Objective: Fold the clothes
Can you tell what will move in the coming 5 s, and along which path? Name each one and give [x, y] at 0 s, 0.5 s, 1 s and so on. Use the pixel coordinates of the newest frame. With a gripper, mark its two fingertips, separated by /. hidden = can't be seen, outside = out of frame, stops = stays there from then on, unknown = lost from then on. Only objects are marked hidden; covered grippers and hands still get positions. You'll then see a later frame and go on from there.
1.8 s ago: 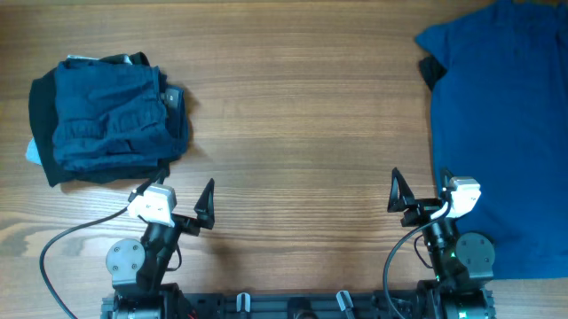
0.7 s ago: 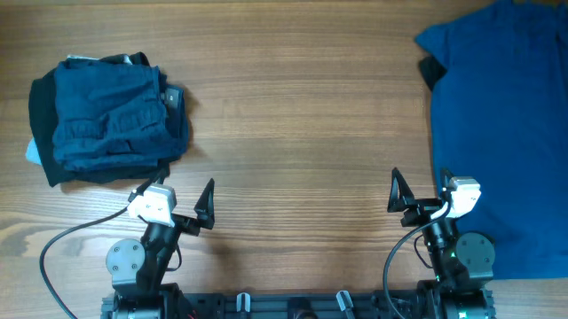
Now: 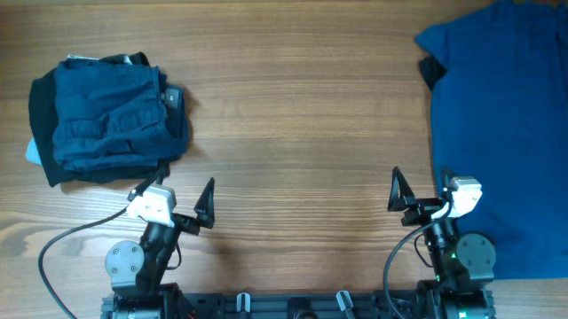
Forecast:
blue polo shirt: [504, 138] [504, 138] [504, 138] [504, 138] [504, 138] [504, 140] [440, 136] [397, 144] [389, 145] [375, 140] [366, 138]
robot's left gripper: [165, 167]/[211, 178] [182, 162]/[224, 186] [165, 111]/[205, 104] [174, 106]/[201, 101] [174, 106]/[201, 101] [172, 108]/[204, 102] [167, 109]/[203, 102] [172, 115]/[206, 109] [244, 136]/[256, 136] [194, 97]/[194, 97] [181, 101]/[181, 101]
robot's right gripper: [396, 169]/[440, 166] [378, 180]/[408, 156] [356, 104]/[388, 111] [449, 55]/[480, 73] [447, 61]/[466, 73] [459, 55]/[459, 55] [313, 80]/[313, 80] [315, 93]/[341, 89] [343, 101]/[370, 102] [375, 86]/[405, 92] [445, 100]/[445, 100]

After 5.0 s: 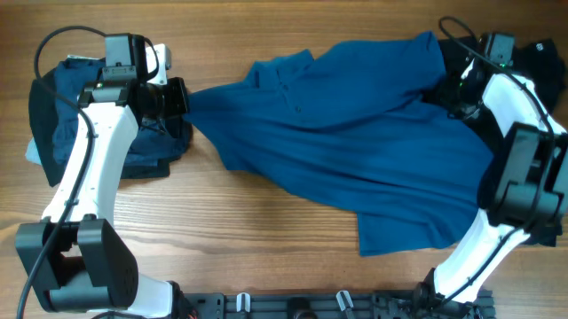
blue polo shirt: [366, 138] [344, 140] [337, 139] [338, 141] stops
black garment: [513, 137] [509, 137] [520, 158] [528, 168] [536, 179] [542, 188] [543, 188] [544, 191] [545, 196] [547, 200] [547, 200]
robot's left gripper: [181, 101]/[181, 101] [157, 90]/[157, 90] [153, 90]/[153, 90] [154, 89]/[155, 89] [156, 89]/[156, 89] [155, 87]/[155, 87] [156, 87]/[157, 86] [156, 87]/[158, 86] [156, 86]/[160, 85] [149, 89]/[168, 83] [209, 112]/[236, 113]
robot's right gripper: [445, 100]/[445, 100] [539, 128]/[540, 128] [554, 119]/[555, 121] [501, 142]/[501, 142] outside [508, 158]/[508, 158] outside [528, 176]/[529, 176] outside [564, 128]/[566, 141] [397, 84]/[423, 88]

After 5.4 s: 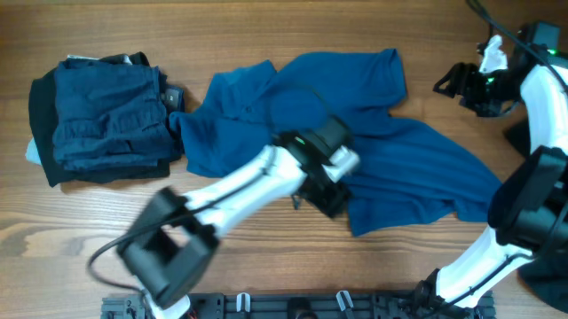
blue polo shirt: [339, 144] [339, 144] [339, 144] [337, 144] [324, 144] [307, 144] [307, 144] [304, 146] [299, 147] stops
robot's left gripper: [317, 194]/[342, 211] [342, 213]/[370, 228] [344, 209]/[370, 213] [363, 215]/[363, 215] [223, 183]/[223, 183] [207, 162]/[207, 162] [209, 158]/[209, 158] [206, 161]/[209, 161] [184, 179]/[216, 176] [199, 239]/[234, 230] [214, 260]/[237, 246]
robot's right gripper: [436, 87]/[460, 100] [442, 90]/[465, 105] [440, 88]/[463, 104] [441, 86]/[462, 105] [434, 101]/[457, 120] [399, 169]/[421, 185] [380, 220]/[400, 231] [348, 237]/[363, 247] [379, 196]/[380, 196] [428, 185]/[428, 186] [428, 183]/[429, 183]

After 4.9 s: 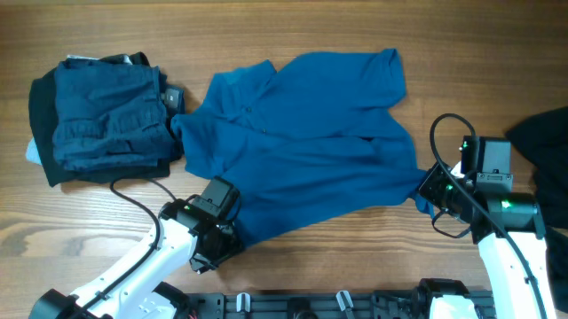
blue polo shirt: [297, 146] [297, 146] [330, 119] [291, 200] [355, 121] [385, 66] [346, 94] [309, 139] [371, 92] [393, 20] [349, 78]
robot's left gripper: [214, 261]/[237, 250] [228, 246]/[228, 246] [201, 101]/[201, 101] [27, 134]/[27, 134] outside outside [215, 15]/[215, 15] outside outside outside [181, 75]/[227, 90]
robot's right gripper: [428, 183]/[429, 183] [429, 181]/[429, 182] [524, 93]/[525, 93] outside outside outside outside outside outside [550, 6]/[554, 11] [465, 67]/[491, 78]

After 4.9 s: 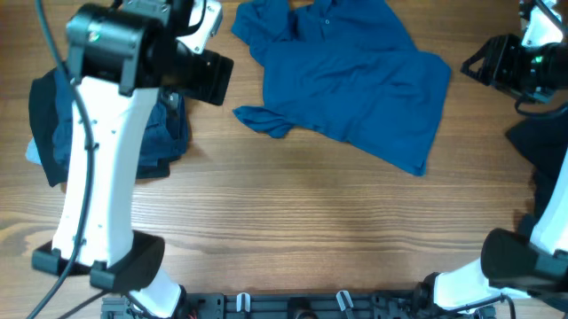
blue polo shirt: [349, 78] [349, 78] [349, 78] [347, 81] [343, 87] [348, 94] [370, 115] [375, 124] [379, 133] [378, 135] [372, 136]
robot's left gripper: [177, 70]/[224, 86] [163, 106]/[218, 121] [232, 108]/[270, 111] [251, 126]/[251, 126] [235, 164]/[235, 164] [234, 167]/[234, 167] [272, 222]/[272, 222] [247, 183]/[286, 194] [221, 70]/[252, 59] [242, 75]/[243, 74] [197, 89]/[197, 89]
robot's right gripper: [464, 67]/[488, 78] [490, 147]/[533, 161] [409, 139]/[432, 159] [407, 141]/[430, 161] [410, 146]/[434, 166] [438, 179]/[438, 179] [545, 172]/[546, 172] [542, 154]/[560, 188] [479, 126]/[496, 148] [478, 127]/[495, 150] [479, 132]/[496, 154]

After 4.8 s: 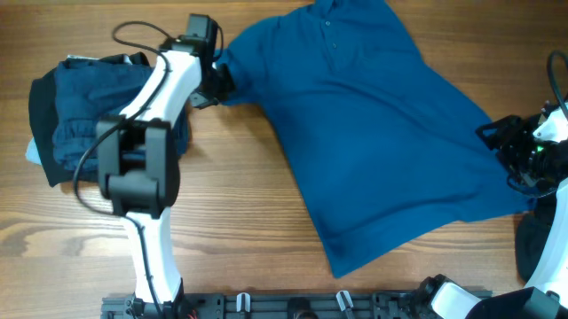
blue polo shirt: [376, 135] [365, 138] [359, 139] [359, 139] [360, 139] [360, 139] [360, 139] [361, 139] [361, 143] [356, 151] [351, 153]
robot's left gripper: [221, 98]/[221, 98] [181, 101]/[181, 101] [177, 101]/[177, 101] [175, 100]/[189, 95] [187, 96]/[219, 93] [200, 134]/[224, 131] [210, 129]/[210, 129] [208, 122]/[208, 122] [199, 152]/[199, 152] [198, 175]/[214, 174] [218, 141]/[219, 141]
robot's right gripper: [479, 130]/[496, 152] [477, 147]/[493, 167] [486, 161]/[487, 161] [505, 112]/[505, 113] [529, 53]/[544, 72] [437, 93]/[463, 103] [339, 195]/[362, 193] [347, 247]/[355, 247] [381, 268]/[382, 268] [364, 239]/[377, 243] [418, 146]/[419, 147]

